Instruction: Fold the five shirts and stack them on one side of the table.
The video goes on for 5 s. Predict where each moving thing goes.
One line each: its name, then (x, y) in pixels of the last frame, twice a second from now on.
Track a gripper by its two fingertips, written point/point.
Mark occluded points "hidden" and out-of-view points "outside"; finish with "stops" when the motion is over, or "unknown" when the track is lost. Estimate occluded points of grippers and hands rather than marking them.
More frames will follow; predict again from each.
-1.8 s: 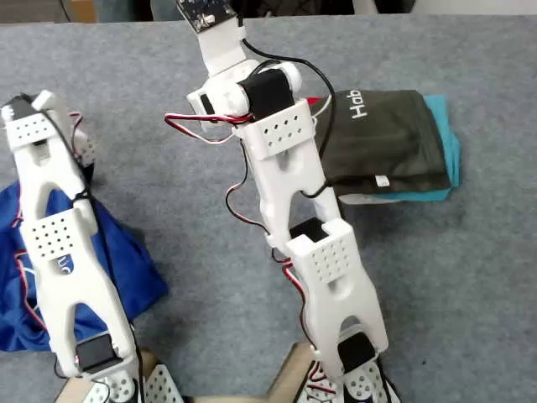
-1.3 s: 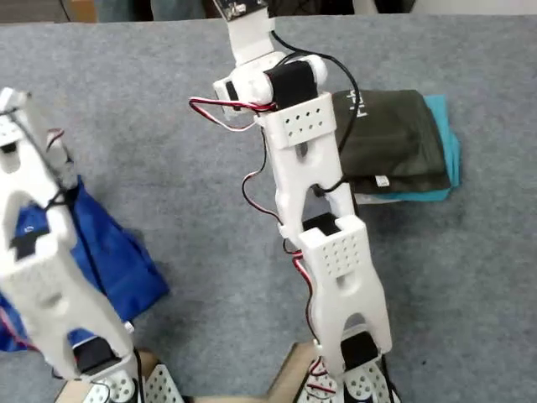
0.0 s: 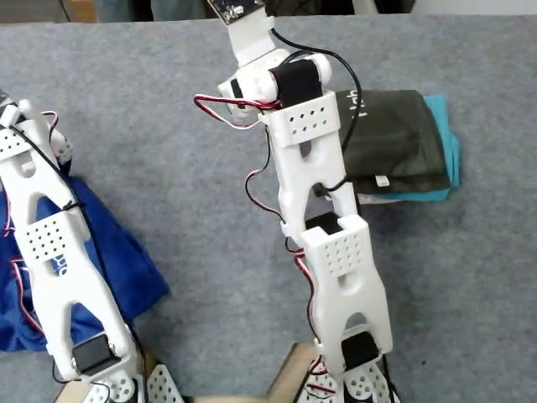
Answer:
blue t-shirt: (67, 270) (99, 243) (155, 178) (148, 197) (103, 251) (63, 285) (66, 282) (83, 259) (111, 223) (124, 203) (125, 200)
left gripper: (60, 182)/(67, 178) (105, 148)/(114, 144) (108, 119)/(117, 111) (36, 199)/(40, 185) outside outside outside outside (0, 250)/(3, 242) stops
right gripper: (265, 128)/(282, 123) (291, 113)/(309, 108) (327, 99)/(345, 97) (292, 115)/(309, 112) (203, 167)/(221, 157) (109, 233)/(128, 214) (112, 235)/(123, 224) (136, 215)/(144, 209) (174, 183)/(183, 177) (154, 205)/(169, 191) (134, 230)/(152, 213)

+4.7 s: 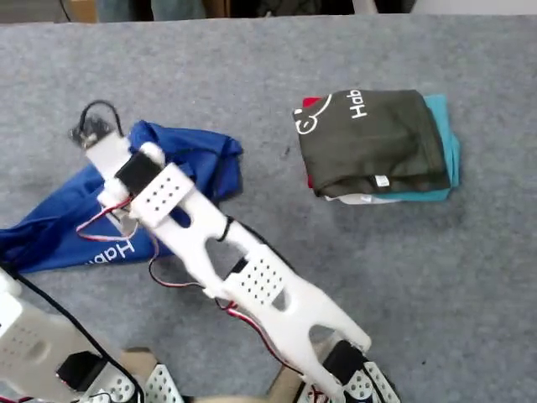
blue t-shirt: (126, 200) (125, 200) (124, 200) (123, 200) (121, 207) (119, 224) (119, 224) (119, 225) (118, 223) (109, 211) (85, 207)
right gripper: (131, 228)/(149, 210) (137, 231)/(153, 214) (143, 234)/(157, 219) (144, 238)/(155, 228) (141, 258)/(148, 252) (163, 275)/(171, 267) (171, 228)/(185, 217) (174, 185)/(194, 170) (156, 147)/(166, 141) (143, 108)/(152, 101) (143, 146)/(161, 134)

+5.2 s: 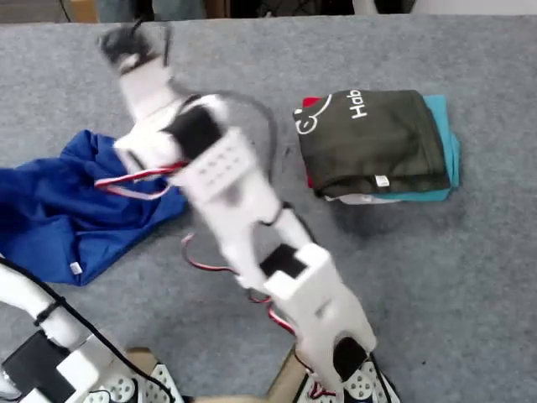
blue t-shirt: (76, 206) (78, 208) (80, 208) (81, 208) (81, 208) (81, 208) (81, 208) (81, 208) (81, 208) (86, 200) (106, 187)
right gripper: (143, 161)/(164, 147) (125, 197)/(148, 185) (108, 212)/(133, 200) (100, 215)/(123, 202) (109, 232)/(126, 217) (109, 244)/(123, 230) (110, 235)/(121, 224) (111, 218)/(122, 208) (113, 200)/(122, 192) (114, 148)/(122, 141) (124, 80)/(133, 72)

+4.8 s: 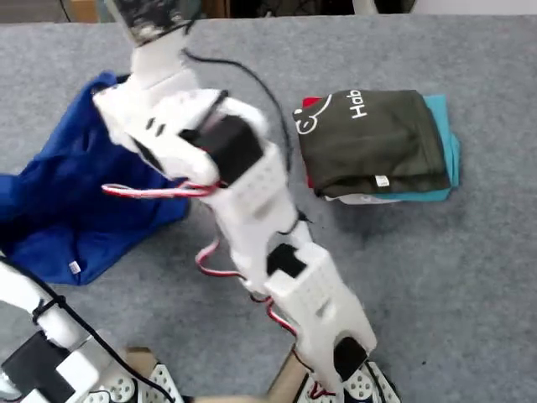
blue t-shirt: (92, 188) (128, 185) (140, 197) (141, 200) (142, 198) (142, 198) (143, 196) (134, 167) (143, 153) (188, 188) (197, 201)
left gripper: outside (0, 225)/(30, 225) (34, 200)/(64, 198) (70, 195)/(93, 180) (87, 195)/(104, 178) (94, 190)/(106, 178) (88, 180)/(96, 174) outside (0, 197)/(3, 189) (0, 238)/(5, 232) (2, 248)/(9, 244)
right gripper: (114, 86)/(122, 79) (138, 71)/(149, 62) (157, 113)/(166, 106) (168, 121)/(177, 115) (175, 121)/(183, 115) (176, 121)/(185, 115) (175, 116)/(183, 111) (183, 49)/(192, 43) outside outside outside

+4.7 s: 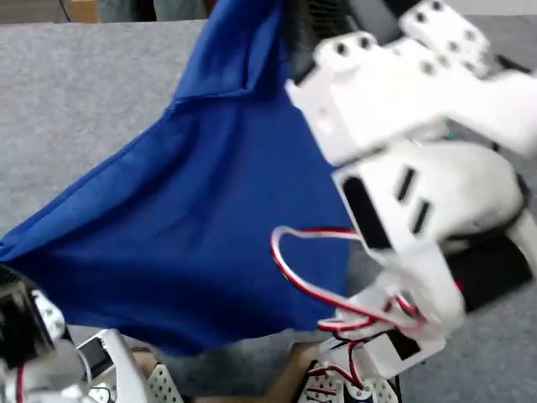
blue t-shirt: (210, 210) (188, 195) (166, 180) (157, 178) (157, 188) (144, 173) (150, 145) (152, 157) (141, 164) (144, 157) (154, 180)
left gripper: (0, 264)/(7, 260) (4, 237)/(11, 232) (8, 210)/(16, 205) (31, 226)/(41, 221) (42, 256)/(53, 252) outside outside outside outside outside (19, 202)/(29, 199)
right gripper: outside outside outside (222, 59)/(232, 55) (248, 130)/(257, 127) (246, 87)/(256, 84) outside outside outside (208, 29)/(218, 25) (228, 89)/(238, 85)

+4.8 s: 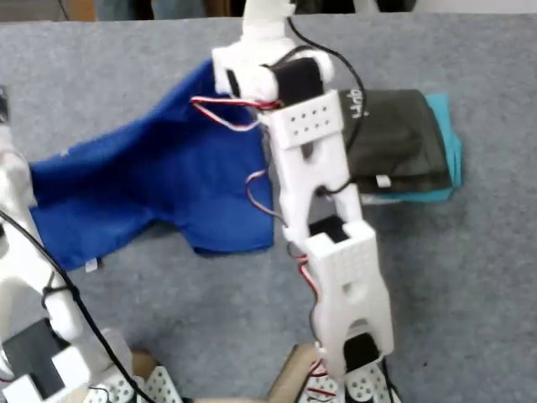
blue t-shirt: (156, 177) (151, 184) (146, 190) stops
left gripper: (17, 191)/(27, 188) (22, 218)/(32, 215) (27, 245)/(38, 241) (21, 256)/(32, 251) (8, 256)/(18, 249) (7, 250)/(18, 243) (23, 236)/(38, 230) (24, 237)/(40, 231) (23, 244)/(35, 238) (26, 246)/(38, 241) (27, 247)/(39, 241)
right gripper: (220, 67)/(230, 63) (239, 122)/(250, 119) (259, 178)/(270, 174) (257, 187)/(271, 182) (241, 164)/(258, 159) (235, 151)/(254, 144) (246, 150)/(263, 144) (237, 158)/(256, 152) (237, 202)/(256, 195) (249, 226)/(262, 220) (255, 216)/(265, 211)

